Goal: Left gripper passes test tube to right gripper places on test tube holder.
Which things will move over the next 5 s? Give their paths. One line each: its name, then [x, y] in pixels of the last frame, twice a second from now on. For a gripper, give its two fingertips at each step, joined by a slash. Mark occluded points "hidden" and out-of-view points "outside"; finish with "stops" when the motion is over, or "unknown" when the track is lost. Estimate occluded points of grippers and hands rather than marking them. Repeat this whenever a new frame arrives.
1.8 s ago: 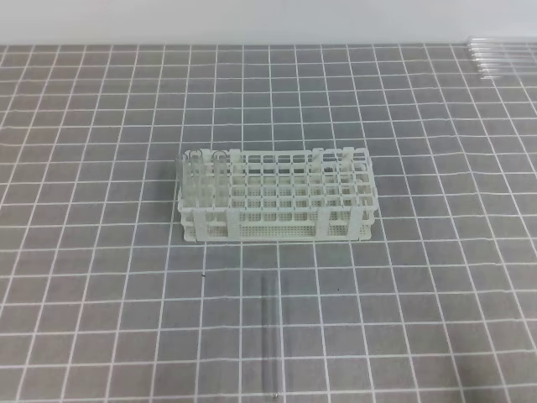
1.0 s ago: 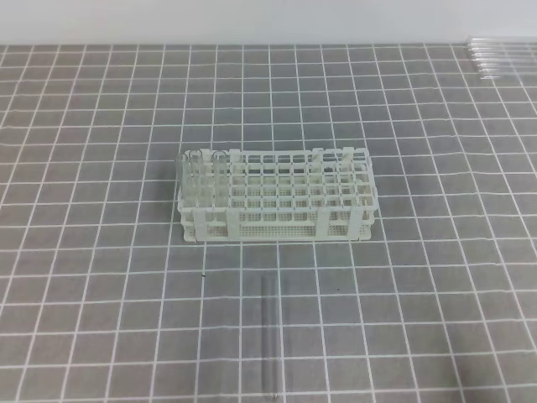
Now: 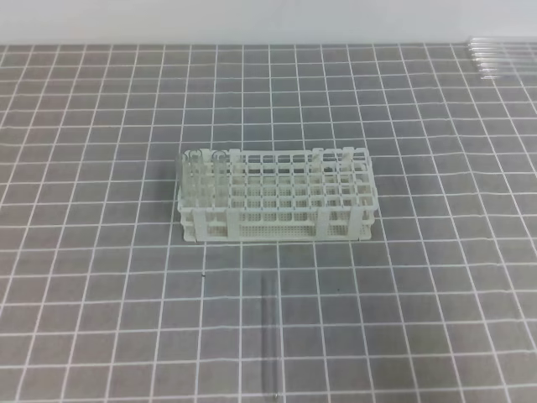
clear glass test tube: [269, 336] [269, 336] [269, 336] [269, 336] [269, 336] [269, 336] [269, 336] [269, 336] [272, 331] [237, 296] [202, 262]
left gripper: outside outside [258, 329]/[263, 314] [256, 327]/[285, 330] [251, 329]/[305, 351] [241, 348]/[295, 372] [241, 346]/[290, 365] [254, 365]/[291, 377] [256, 363]/[270, 368] [231, 337]/[233, 337] [206, 312]/[195, 306]
right gripper: outside outside [511, 362]/[509, 346] [507, 365]/[505, 349] [502, 368]/[500, 352] [498, 368]/[495, 352] [496, 370]/[493, 354] [496, 370]/[493, 354] [490, 363]/[487, 348] [459, 329]/[458, 314] [429, 295]/[429, 280]

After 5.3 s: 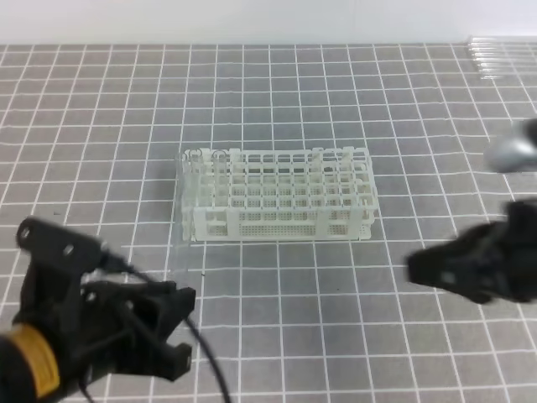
clear glass test tube: [181, 241] [212, 234] [243, 237] [257, 241] [258, 238] [258, 238] [261, 238] [264, 239] [264, 243] [274, 242] [274, 250]
left gripper: [190, 296]/[173, 287] [227, 289]/[209, 277] [257, 291]/[240, 278] [268, 295]/[252, 280] [271, 290]/[254, 274] [271, 290]/[254, 274] [271, 290]/[255, 274] [271, 290]/[255, 275] [281, 304]/[249, 270] [267, 304]/[256, 286] [106, 301]/[95, 285]
right gripper: [410, 275]/[411, 259] [319, 227]/[324, 211] [326, 247]/[334, 232] [297, 223]/[337, 189] [242, 208]/[291, 175] [234, 204]/[282, 178] [236, 202]/[269, 183] [237, 201]/[256, 187] [237, 205]/[256, 192] [246, 205]/[263, 191] [246, 215]/[263, 201]

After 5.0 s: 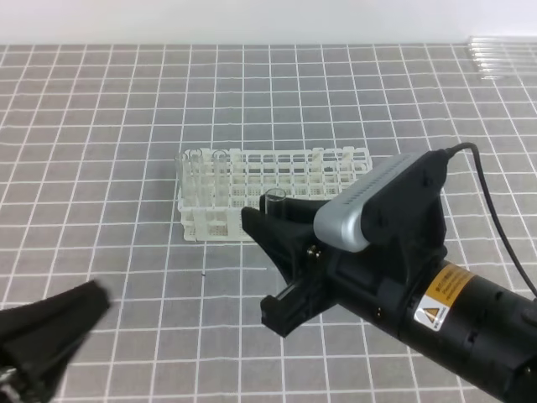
clear glass test tube: [274, 250] [274, 257] [275, 257] [290, 222] [299, 161] [265, 139] [250, 149] [240, 169] [241, 162] [239, 165] [239, 171]
left gripper: [106, 301]/[95, 285] [99, 375]/[87, 361] [80, 372]/[69, 359] [76, 372]/[65, 359] stops
right gripper: [246, 215]/[263, 201] [246, 222]/[263, 208] [245, 222]/[263, 208] [263, 184]/[283, 170] [278, 114]/[299, 103] [244, 85]/[263, 76] [229, 98]/[248, 90] [219, 123]/[236, 113] [221, 113]/[238, 105] [220, 117]/[237, 108] [221, 119]/[240, 110]

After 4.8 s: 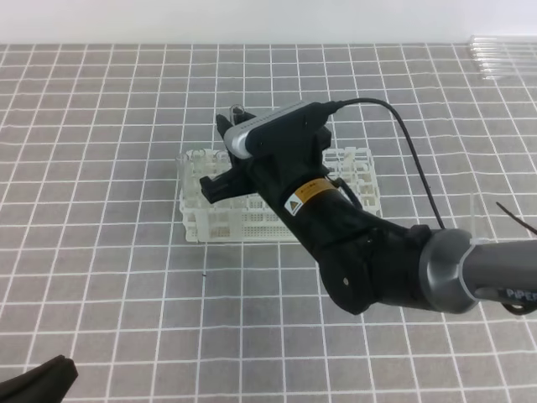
clear glass test tube: [239, 167] [239, 176] [239, 185] [239, 191] stops
right gripper: [221, 119]/[237, 111] [221, 118]/[243, 108] [221, 117]/[249, 105] [233, 106]/[259, 92] [307, 126]/[315, 112] [424, 286]/[432, 270] [487, 260]/[497, 245] outside outside outside outside

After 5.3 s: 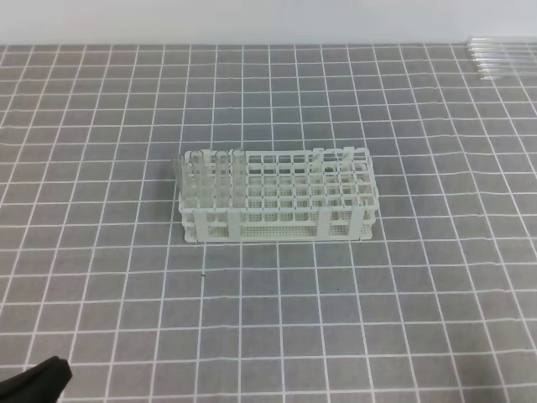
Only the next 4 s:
left gripper: [69, 372]/[58, 359] [92, 383]/[81, 370] [99, 379]/[89, 366] outside outside outside outside outside outside

